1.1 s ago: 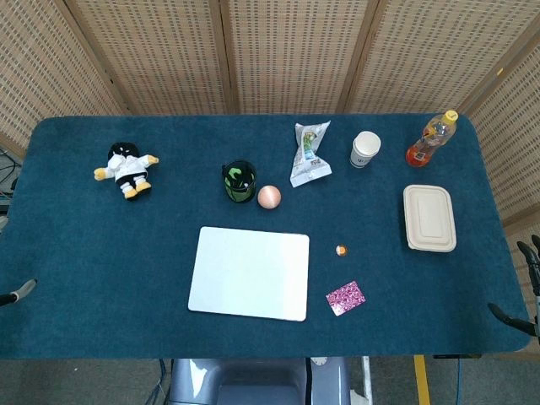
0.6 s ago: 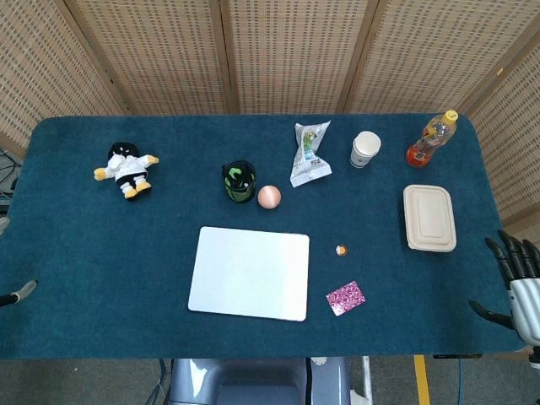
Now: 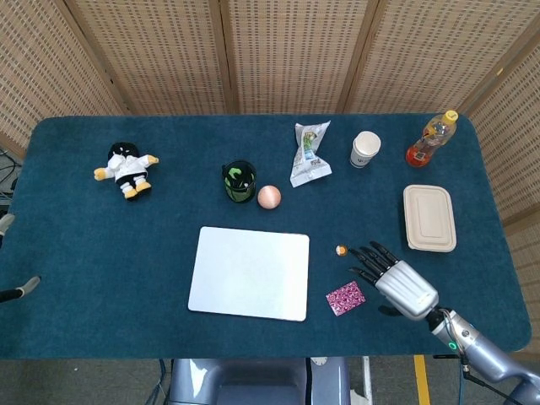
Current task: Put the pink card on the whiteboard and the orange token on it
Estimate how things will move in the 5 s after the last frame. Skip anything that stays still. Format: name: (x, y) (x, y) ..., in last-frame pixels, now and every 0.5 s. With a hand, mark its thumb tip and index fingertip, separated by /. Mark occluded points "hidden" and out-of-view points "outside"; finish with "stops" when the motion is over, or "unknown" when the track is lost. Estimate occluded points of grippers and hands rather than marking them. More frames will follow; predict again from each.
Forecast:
pink patterned card: (346, 298) (346, 298) (346, 298) (346, 298) (346, 298) (348, 304) (337, 287) (302, 280) (282, 276) (273, 269) (273, 269)
left robot hand: (40, 277)/(14, 215) (43, 279)/(19, 218) (45, 280)/(21, 219) (45, 281)/(23, 219) (45, 281)/(22, 219) (45, 281)/(22, 219) (46, 281)/(23, 219) (45, 278)/(23, 217) (46, 277)/(25, 217) (49, 278)/(29, 218) (52, 280)/(33, 219)
right robot hand: (379, 308)/(349, 269) (368, 311)/(341, 277) (365, 313)/(340, 280) (360, 313)/(335, 281) (356, 313)/(332, 283) (356, 313)/(336, 286) (348, 300)/(326, 267) (310, 291)/(291, 261) (294, 285)/(271, 247) (292, 278)/(265, 226) (328, 259)/(316, 228)

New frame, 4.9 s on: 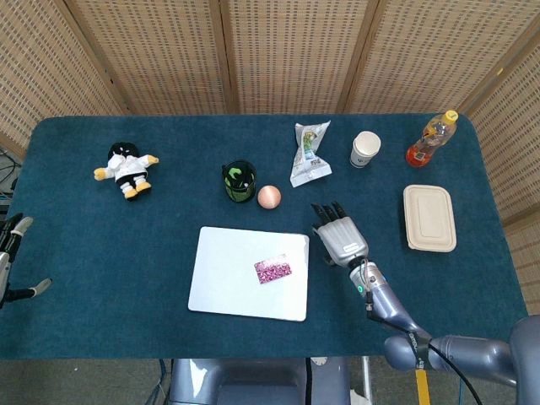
round orange token: hidden (341, 250) (341, 250) (341, 250) (341, 250) (339, 250) (320, 249) (290, 254) (275, 265) (270, 268) (268, 266)
right robot hand: (325, 259)/(313, 226) (341, 258)/(330, 234) (344, 258)/(335, 235) (345, 257)/(339, 237) (345, 256)/(339, 239) (343, 256)/(337, 241) (325, 255)/(318, 239) (295, 261)/(285, 240) (280, 272)/(270, 250) (276, 276)/(263, 251) (285, 275)/(268, 240)

